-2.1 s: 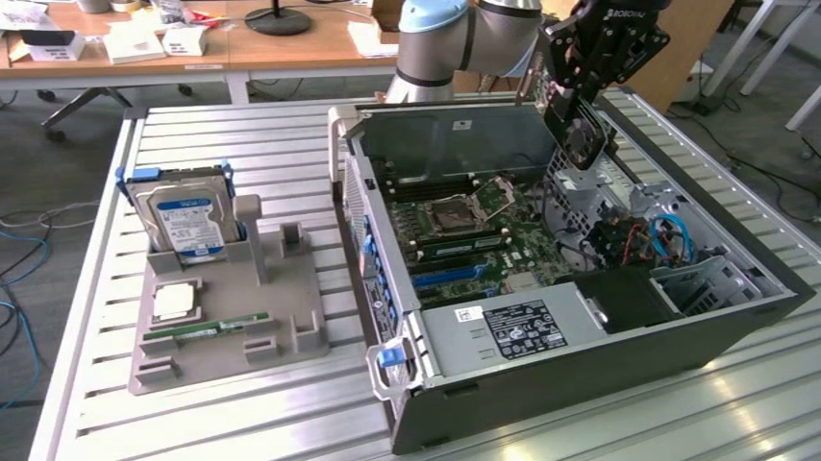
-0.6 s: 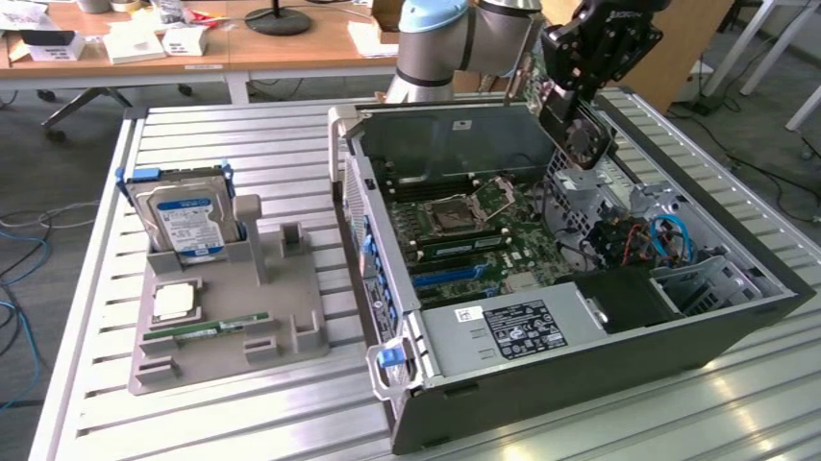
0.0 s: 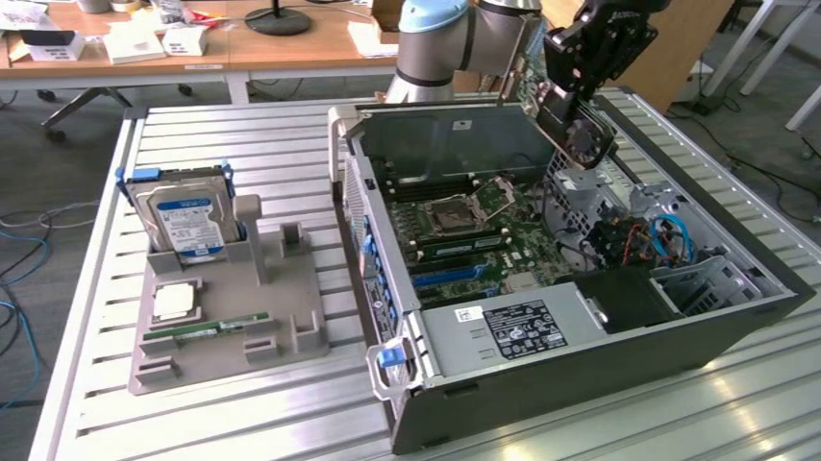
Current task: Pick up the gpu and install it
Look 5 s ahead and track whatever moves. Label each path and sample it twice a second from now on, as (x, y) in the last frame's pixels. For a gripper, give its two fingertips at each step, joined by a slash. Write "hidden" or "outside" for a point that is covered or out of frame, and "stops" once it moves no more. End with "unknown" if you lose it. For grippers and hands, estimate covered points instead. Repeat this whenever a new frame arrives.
green graphics card with black fan: (563, 113) (560, 113) (557, 113) (555, 113) (552, 113) (549, 114) stops

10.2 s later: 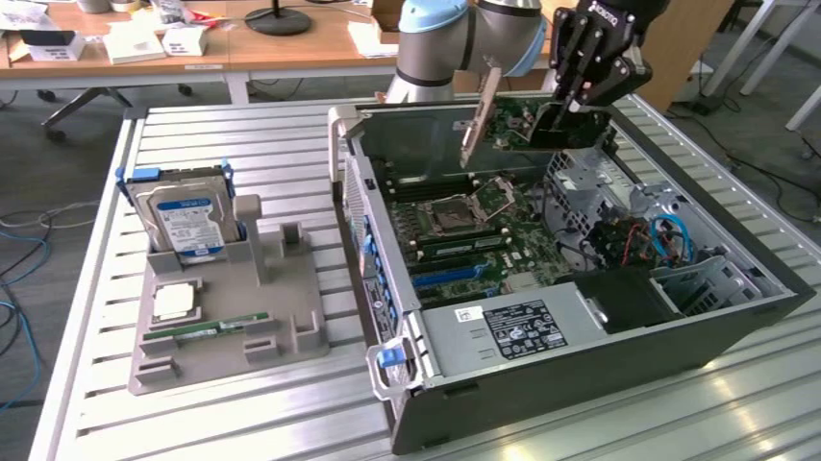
green graphics card with black fan: (539, 123) (539, 124) (539, 125) (539, 126) (539, 128) (538, 130) (537, 132) (535, 135) (533, 138) stops
gripper: (552, 121)/(559, 130) (552, 121)/(559, 130) (552, 121)/(560, 131) (552, 122)/(560, 131) (551, 124)/(559, 133) (550, 125)/(558, 134) (549, 125)/(557, 134) (549, 126)/(556, 136) (546, 132)/(554, 141) stops

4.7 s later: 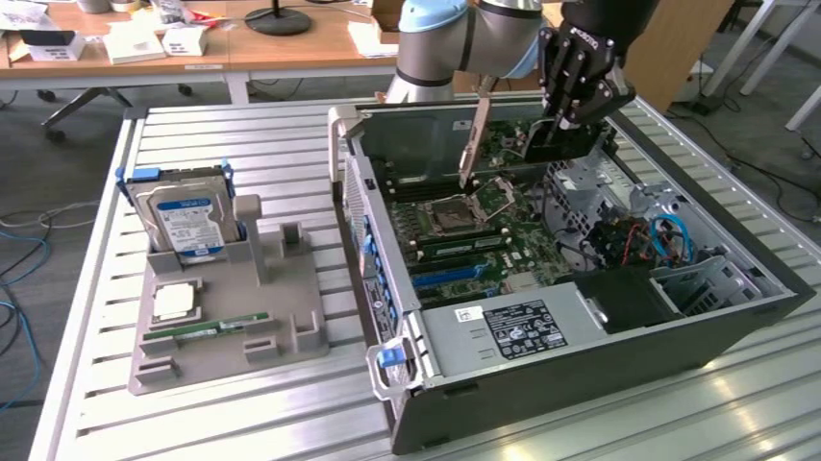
green graphics card with black fan: (531, 141) (530, 141) (527, 142) (522, 145) (521, 146) (520, 149) (519, 149) stops
gripper: (545, 136)/(552, 145) (544, 136)/(551, 145) (539, 137)/(546, 146) (535, 137)/(542, 147) (534, 139)/(541, 148) (532, 142)/(539, 152) (530, 143)/(537, 153) stops

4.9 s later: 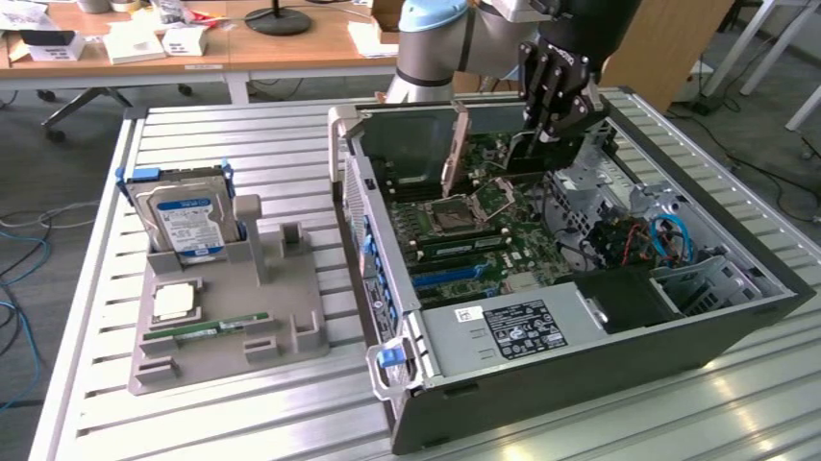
green graphics card with black fan: (514, 154) (514, 155) (513, 156) (512, 158) (511, 161) (510, 163) (509, 165) (508, 166) (507, 169) stops
gripper: (527, 147)/(533, 157) (525, 148)/(532, 157) (525, 148)/(531, 158) (524, 150)/(530, 160) (522, 155)/(529, 164) (522, 157)/(528, 167) (521, 158)/(528, 167) (521, 159)/(527, 169) (520, 162)/(526, 171) (519, 164)/(525, 174) (518, 168)/(524, 178)

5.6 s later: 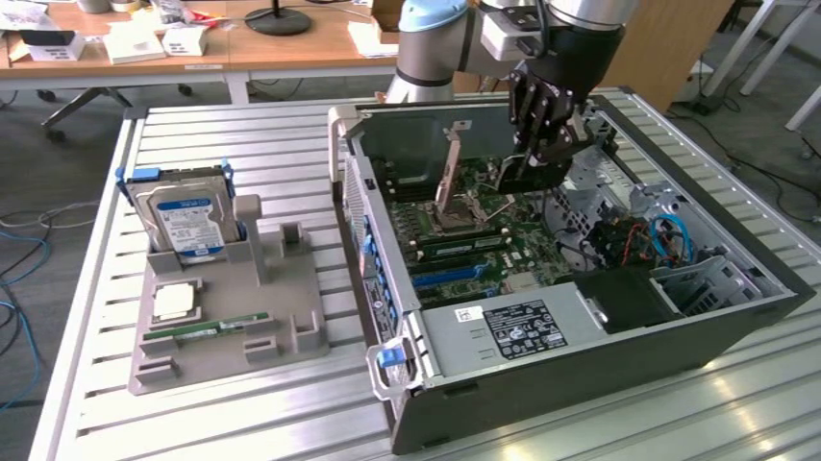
green graphics card with black fan: (505, 175) (506, 176) (507, 179) (507, 180) (507, 181) (506, 184) (505, 186) (504, 190) stops
gripper: (517, 169)/(523, 179) (518, 171)/(524, 180) (520, 173)/(526, 182) (521, 174)/(527, 184) (521, 174)/(527, 184) (520, 176)/(526, 186) (519, 180)/(525, 189) (518, 182)/(524, 192) stops

